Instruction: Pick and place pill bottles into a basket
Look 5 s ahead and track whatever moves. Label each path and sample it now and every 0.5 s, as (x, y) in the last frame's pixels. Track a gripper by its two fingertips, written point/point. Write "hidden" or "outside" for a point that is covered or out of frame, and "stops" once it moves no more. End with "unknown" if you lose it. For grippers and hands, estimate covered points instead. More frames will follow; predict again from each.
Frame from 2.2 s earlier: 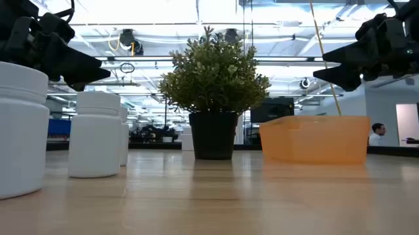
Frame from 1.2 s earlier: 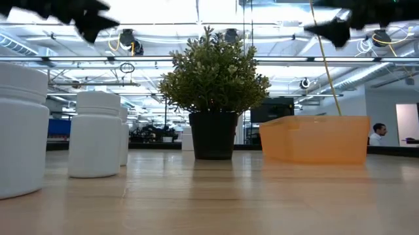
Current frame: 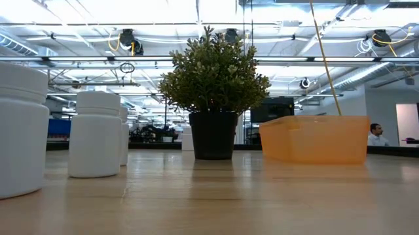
left gripper: outside (162, 15)/(165, 11) (171, 51)/(176, 46) (175, 79)/(182, 76) (179, 99)/(186, 96) (183, 116)/(190, 113) (183, 122)/(191, 119) (183, 125)/(192, 122) (183, 127)/(192, 125) (179, 129)/(190, 128) (175, 131)/(187, 131)

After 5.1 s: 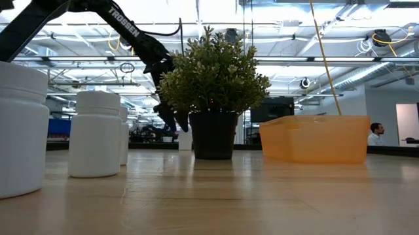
white pill bottle: (5, 131) (10, 131) (14, 131) (14, 131) (14, 131) (14, 131) (14, 131) (14, 131) (14, 131) (14, 131) (51, 132)
left gripper: (174, 132)/(187, 132) (169, 129)/(181, 128) (167, 128)/(179, 126) (164, 131)/(177, 130) (162, 134)/(175, 134) (162, 135)/(177, 134) (164, 136)/(181, 135) (166, 135)/(185, 135) (168, 135)/(186, 137) (171, 136)/(188, 135) (174, 142)/(191, 143)

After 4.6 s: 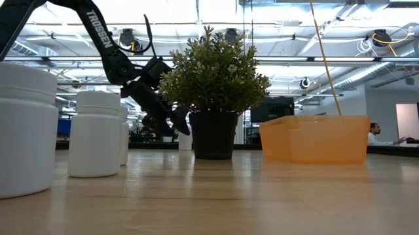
white pill bottle: (185, 138) (185, 138) (185, 138) (185, 138) (186, 138) (187, 138) hidden (191, 0) hidden hidden hidden
white pill bottle: (14, 131) (60, 133) (64, 133) (65, 133) stops
white pill bottle: hidden (0, 129) (0, 129) (0, 128) (4, 128) (13, 127) (16, 129) stops
left gripper: (172, 136)/(189, 134) (175, 143)/(192, 146) (175, 144)/(192, 146) (177, 143)/(193, 142) (178, 142)/(193, 141) (180, 131)/(193, 130) (181, 96)/(192, 94) (182, 33)/(194, 32) outside outside outside

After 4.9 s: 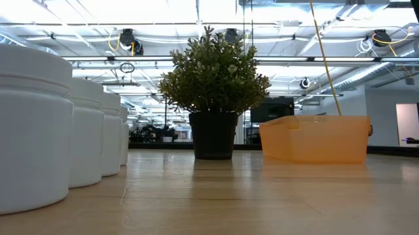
white pill bottle: hidden (164, 0) (168, 3) (179, 0) hidden hidden (177, 0) (174, 0) (174, 0) hidden (216, 0)

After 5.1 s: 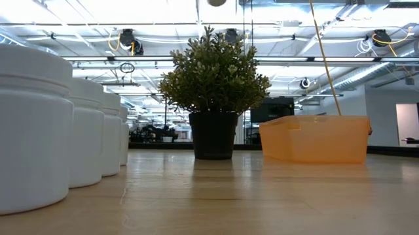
white pill bottle: (216, 0) (253, 11) (284, 67) (303, 101) hidden hidden hidden hidden hidden hidden hidden
orange plastic basket: (314, 139) (314, 139) (314, 139) (316, 139) (321, 139) (325, 139) stops
left gripper: outside outside outside outside outside outside outside outside outside (128, 56)/(132, 52) (115, 86)/(122, 87)
right gripper: outside (247, 0)/(241, 3) (279, 53)/(275, 58) (299, 91)/(296, 96) (301, 104)/(297, 108) (303, 117)/(298, 120) outside outside outside outside outside

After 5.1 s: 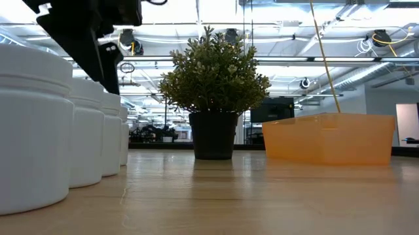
left gripper: (111, 93)/(119, 96) (69, 131)/(88, 131) (42, 137)/(66, 137) (23, 137)/(52, 137) (23, 139)/(52, 139) (25, 142)/(54, 142) (34, 140)/(61, 140) (58, 139)/(80, 139) (82, 137)/(98, 137) outside outside

